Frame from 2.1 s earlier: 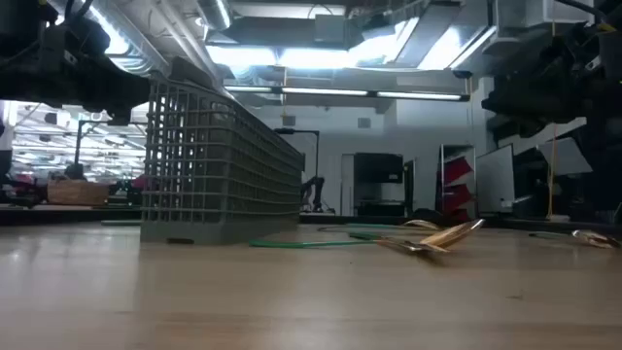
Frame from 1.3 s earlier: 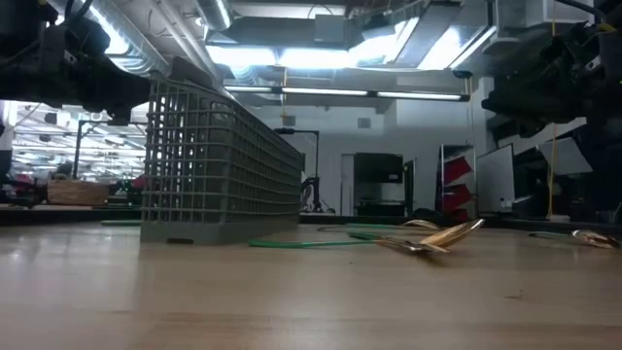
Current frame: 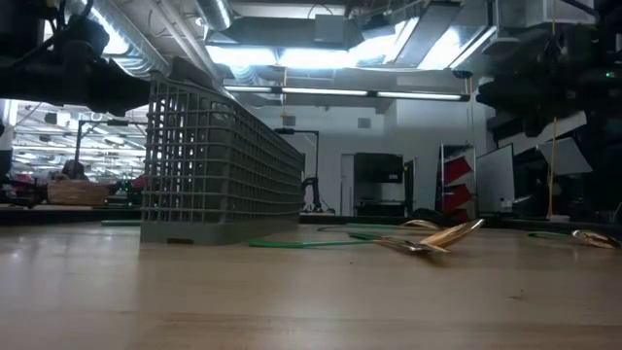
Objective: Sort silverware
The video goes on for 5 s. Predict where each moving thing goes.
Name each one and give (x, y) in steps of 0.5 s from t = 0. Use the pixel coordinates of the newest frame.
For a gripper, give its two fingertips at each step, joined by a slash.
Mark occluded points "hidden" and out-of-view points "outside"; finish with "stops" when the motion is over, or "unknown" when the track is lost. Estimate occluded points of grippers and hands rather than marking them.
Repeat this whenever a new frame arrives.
gold knife with green handle: (169, 224) (169, 224) (169, 224) (169, 224) (169, 224) (169, 224) (169, 224) (169, 224) (151, 224) (137, 224) (137, 224)
robot's left gripper: (172, 95)/(172, 95) (163, 54)/(163, 54) (178, 70)/(178, 70) (178, 103)/(178, 103) (173, 162)/(173, 162) (174, 202)/(176, 203) (175, 216)/(177, 218) (172, 221)/(173, 222) (161, 224)/(162, 224) (133, 228)/(134, 228) (141, 224)/(143, 225)
robot's right gripper: (478, 84)/(477, 92) (477, 84)/(476, 92) (479, 74)/(477, 83) (480, 70)/(477, 78) (482, 55)/(480, 65) (482, 59)/(480, 68) (481, 67)/(479, 76) stops

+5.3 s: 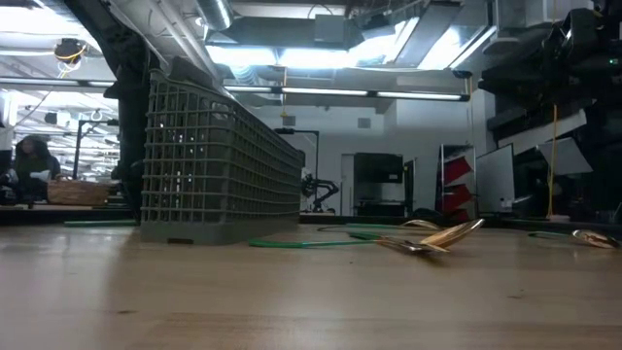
gold knife with green handle: (137, 224) (137, 224) (137, 224) (159, 213) (172, 206) (175, 219) (175, 223) (175, 223) (170, 223) (148, 223) (136, 224)
robot's left gripper: (144, 223)/(146, 224) (144, 223)/(144, 223) (143, 223)/(145, 223) (166, 209)/(168, 209) (179, 199)/(181, 199) (176, 199)/(176, 199) (178, 198)/(180, 199) (176, 221)/(180, 222) (157, 225)/(160, 226) (122, 224)/(123, 225) (119, 224)/(121, 225)

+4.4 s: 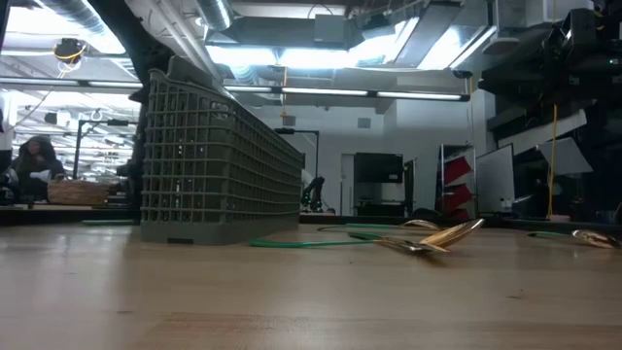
gold knife with green handle: (151, 223) (139, 223) (136, 224) (136, 224) (136, 224) (136, 224) (136, 224) (152, 223) (159, 223) stops
robot's left gripper: (129, 225)/(130, 226) (119, 224)/(121, 225) (120, 224)/(121, 225) (121, 224)/(122, 225) (127, 225)/(128, 226) (131, 225)/(132, 227) (130, 225)/(132, 227) (149, 217)/(152, 218) (163, 218)/(167, 219) (181, 216)/(185, 217) (174, 222)/(178, 222)

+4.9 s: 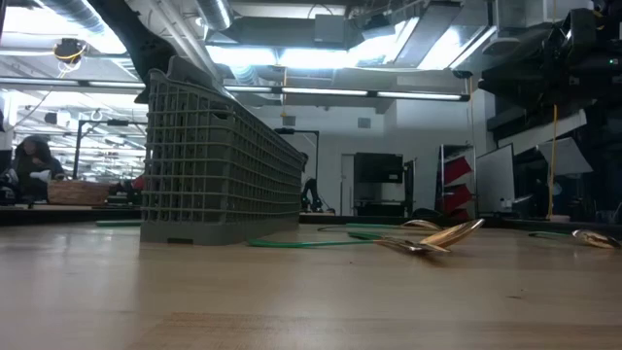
gold knife with green handle: (164, 224) (153, 224) (142, 224) (136, 224) (135, 224) (135, 223) (139, 217) (146, 202) (153, 189) (160, 177) hidden
robot's left gripper: (176, 218)/(180, 218) (164, 225)/(168, 226) (138, 225)/(139, 226) (130, 225)/(131, 226) (132, 225)/(133, 226) (131, 225)/(133, 226) (140, 214)/(141, 215) (149, 197)/(150, 197) (157, 175)/(159, 175) (159, 168)/(161, 168) (159, 168)/(161, 168)

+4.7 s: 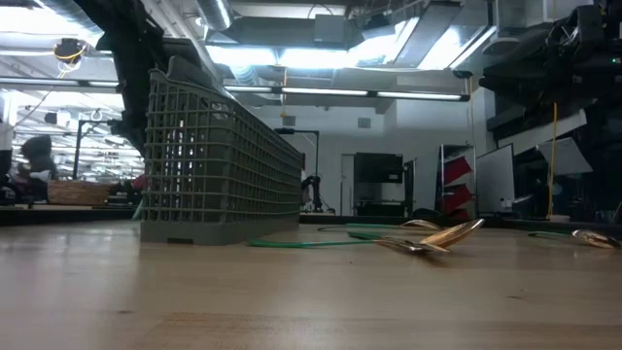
gold knife with green handle: (163, 172) hidden hidden hidden hidden (205, 52) (218, 21) (224, 11) (230, 39) (236, 66) (239, 92)
robot's left gripper: (159, 168)/(161, 168) (159, 168)/(161, 168) (162, 164)/(164, 163) (179, 128)/(181, 127) (188, 94)/(190, 92) (204, 54)/(205, 51) (219, 18)/(220, 14) (230, 1)/outside (246, 34)/(245, 29) (247, 67)/(247, 64) (242, 85)/(241, 81)

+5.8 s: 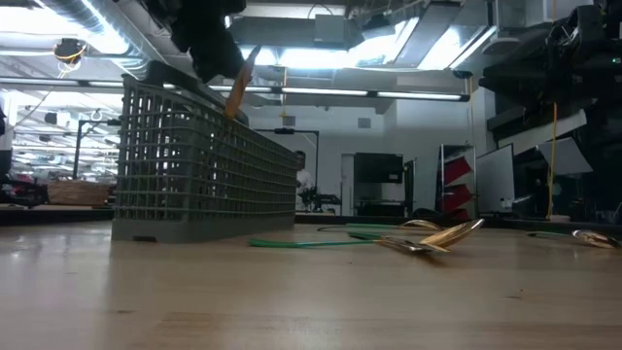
robot's left gripper: (251, 78)/(249, 70) (267, 29)/(266, 19) outside outside outside outside outside outside outside outside outside
robot's right gripper: (483, 65)/(480, 74) (480, 69)/(479, 77) (470, 40)/(468, 48) (421, 59)/(420, 65) (390, 126)/(390, 130) (392, 183)/(394, 183) (396, 214)/(396, 212) (397, 225)/(397, 222) (399, 226)/(399, 226) (398, 209)/(398, 209) (401, 180)/(401, 180)

